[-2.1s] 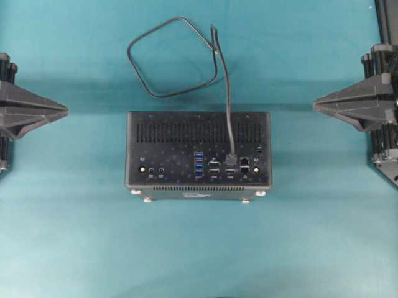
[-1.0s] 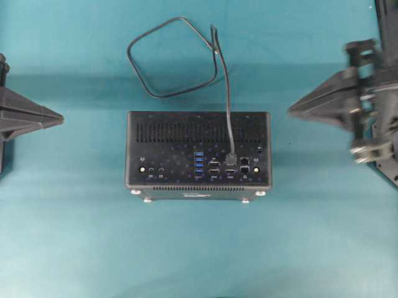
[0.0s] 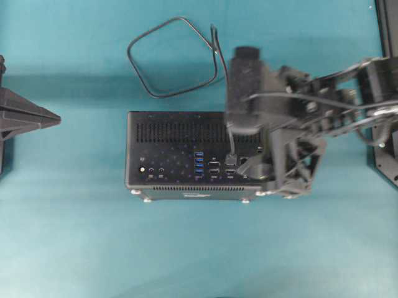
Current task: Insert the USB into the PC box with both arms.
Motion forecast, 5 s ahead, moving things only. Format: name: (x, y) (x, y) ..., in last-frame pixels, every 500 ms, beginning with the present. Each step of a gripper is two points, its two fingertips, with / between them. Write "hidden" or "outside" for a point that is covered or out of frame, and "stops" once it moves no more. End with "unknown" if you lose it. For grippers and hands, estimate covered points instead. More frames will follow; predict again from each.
black USB cable: (192, 84) (192, 84) (192, 84) (191, 83) (189, 82) (182, 77) (179, 77) (178, 78) (180, 78) stops
robot's right gripper: (244, 173)/(246, 127) (233, 175)/(235, 132) (232, 172)/(233, 136) (229, 162)/(230, 146) (229, 158)/(229, 150) (211, 142)/(211, 134) (198, 147)/(198, 139) (199, 146)/(199, 138) (204, 148)/(204, 140) (203, 154)/(204, 146) (204, 157)/(204, 150)

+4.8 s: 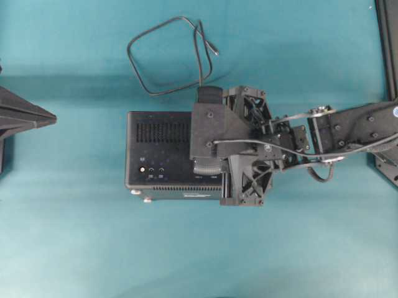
robot's right gripper: (203, 156)/(204, 149) (203, 153)/(203, 146) (204, 156)/(204, 148) (203, 149)/(203, 142) (204, 157)/(205, 150) (204, 163)/(205, 144) (204, 167)/(206, 136) (201, 162)/(203, 131) (201, 153)/(202, 139) (202, 150)/(203, 146) (202, 145)/(202, 141)

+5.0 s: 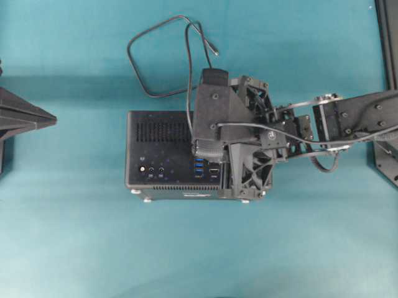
robot's right gripper: (202, 145)/(202, 141) (204, 156)/(204, 153) (205, 149)/(205, 145) (205, 155)/(206, 152) (207, 151)/(207, 147) (205, 154)/(206, 150) (203, 157)/(205, 131) (215, 151)/(219, 117) (241, 148)/(243, 113) (273, 145)/(272, 108) (291, 141)/(290, 104)

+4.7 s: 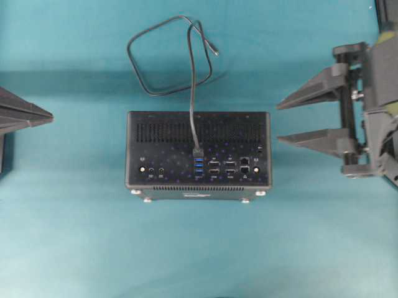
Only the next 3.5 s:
robot's left gripper: (50, 116)/(50, 118) (64, 121)/(63, 124) (65, 123)/(64, 126) (53, 123)/(52, 125) (53, 123)/(53, 126) stops
robot's right gripper: (284, 141)/(283, 104) (298, 140)/(296, 103) (311, 138)/(309, 101) (318, 138)/(315, 102) (318, 140)/(315, 103) stops

